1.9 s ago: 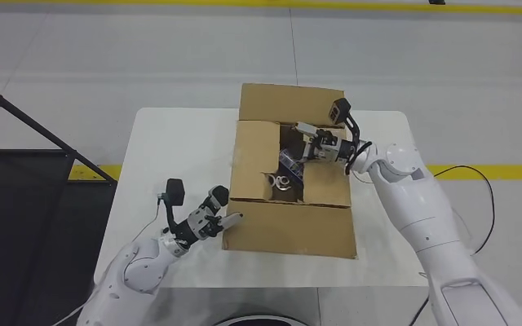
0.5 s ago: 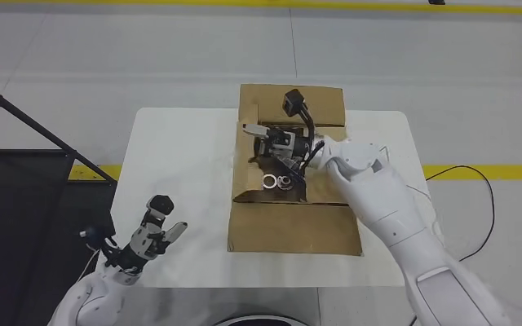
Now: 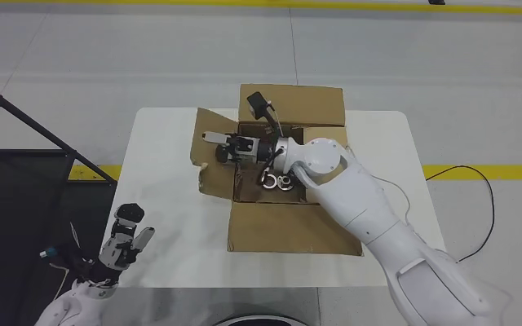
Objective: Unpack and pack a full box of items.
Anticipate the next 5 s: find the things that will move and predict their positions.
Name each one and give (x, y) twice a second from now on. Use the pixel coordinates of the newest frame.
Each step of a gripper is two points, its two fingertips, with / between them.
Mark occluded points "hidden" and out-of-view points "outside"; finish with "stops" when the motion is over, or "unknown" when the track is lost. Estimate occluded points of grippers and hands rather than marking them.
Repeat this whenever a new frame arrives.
robot's left gripper: (131, 203)/(151, 232) (124, 206)/(144, 234) (116, 196)/(137, 228) (119, 164)/(137, 210) (217, 138)/(243, 188) (279, 144)/(314, 196) (279, 155)/(317, 186) (291, 166)/(326, 181) (304, 172)/(338, 185) (309, 168)/(343, 179) (314, 159)/(349, 168)
robot's right gripper: (204, 135)/(218, 150) (195, 141)/(214, 155) (203, 137)/(216, 151) (258, 141)/(250, 148) (374, 146)/(341, 144) (426, 148)/(382, 149) (426, 148)/(382, 149) (426, 148)/(382, 149) (426, 148)/(382, 149) (411, 150)/(374, 158) (395, 160)/(364, 174)

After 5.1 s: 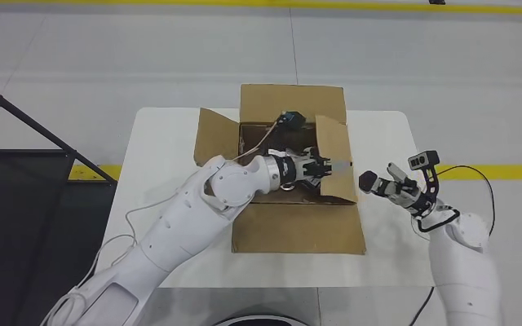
robot's left gripper: (317, 156)/(352, 164) (331, 151)/(371, 163) (343, 151)/(384, 163) (358, 160)/(403, 174) (361, 166)/(407, 179) (365, 172)/(411, 186) (367, 137)/(417, 150) (277, 115)/(318, 128) (183, 132)/(206, 140) (165, 141)/(174, 131) (174, 146)/(187, 134)
robot's right gripper: (391, 164)/(359, 177) (379, 180)/(345, 191) (423, 176)/(380, 179) (478, 182)/(422, 174) (492, 176)/(440, 168) (518, 183)/(460, 172) (510, 177)/(454, 167) (429, 152)/(403, 154) (396, 139)/(383, 144) (383, 148)/(375, 150) (382, 149)/(374, 151)

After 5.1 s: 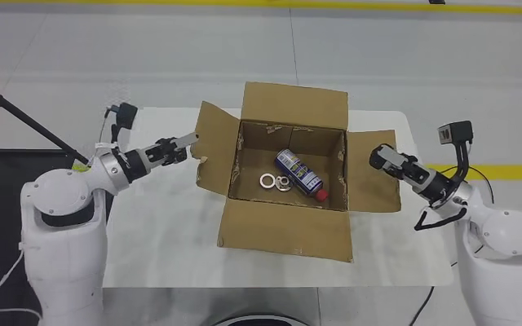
cardboard box: (290, 165) (290, 165) (286, 164) (275, 164) (268, 164) stops
blue spray can with red cap: (302, 174) (302, 174) (298, 174) (287, 173) (281, 172) (281, 172) (281, 172) (281, 172) (282, 172) (282, 172) (273, 164)
round metal flange: (283, 183) (283, 183) (279, 183) (270, 183) (265, 183) stops
silver metal ring: (268, 181) (268, 181) (264, 181) (254, 182) (249, 183) stops
robot's left gripper: (181, 148)/(196, 135) (198, 136)/(208, 129) (197, 135)/(197, 135) (180, 139)/(180, 139) (167, 147)/(174, 139) (156, 151)/(168, 135) (136, 149)/(138, 139) (138, 151)/(141, 146) stops
robot's right gripper: (380, 149)/(373, 151) (380, 150)/(374, 154) (377, 151)/(373, 154) (369, 140)/(367, 152) (364, 139)/(364, 149) (277, 162)/(310, 142) (253, 174)/(288, 147) (262, 181)/(296, 155) (267, 186)/(299, 161) (272, 182)/(291, 168) (262, 175)/(281, 159)

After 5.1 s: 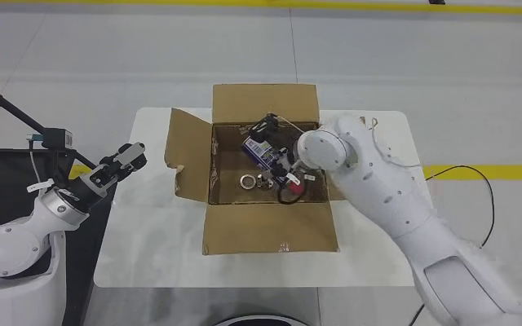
blue spray can with red cap: (272, 163) (324, 110) (357, 118) (386, 142) (402, 158) (399, 162) (396, 166) stops
robot's right gripper: (263, 175)/(281, 159) (299, 125)/(323, 112) (376, 107)/(403, 106) (391, 147)/(415, 150) (387, 162)/(410, 165) (383, 167)/(406, 170) (380, 169)/(405, 172) (375, 166)/(413, 170) (378, 145)/(421, 148) (333, 125)/(379, 110) (266, 169)/(297, 142)

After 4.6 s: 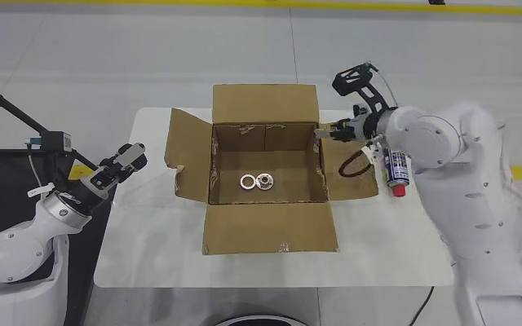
round metal flange: (264, 182) (264, 182) (264, 182) (264, 182) (264, 180) (263, 178) (262, 171) (258, 165) (285, 166) (320, 162) (355, 158)
robot's right gripper: (313, 134)/(357, 113) (264, 172)/(291, 147) (253, 185)/(272, 165) (255, 186)/(270, 170) (258, 184)/(269, 174) (262, 181)/(267, 177) (258, 169)/(263, 165) (255, 165)/(260, 160) (281, 166)/(287, 160) (287, 161)/(293, 155) (298, 147)/(304, 142)

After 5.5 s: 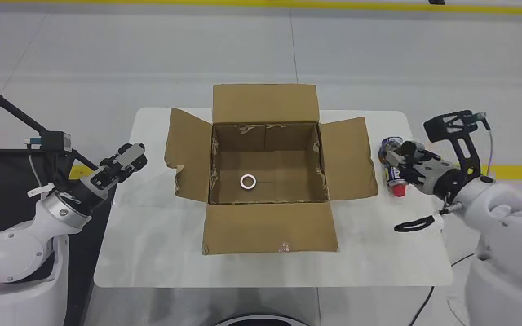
round metal flange: (391, 153) (401, 185) (408, 212) (403, 216) (401, 218) (400, 219) (400, 219) hidden hidden hidden hidden
robot's right gripper: (387, 151)/(396, 149) (404, 193)/(412, 193) (405, 209)/(413, 210) (401, 212)/(409, 212) (394, 214)/(410, 215) (392, 184)/(438, 184) (322, 143)/(373, 116) (272, 146)/(319, 110) (264, 153)/(307, 116) (230, 167)/(261, 133) (234, 177)/(255, 159)

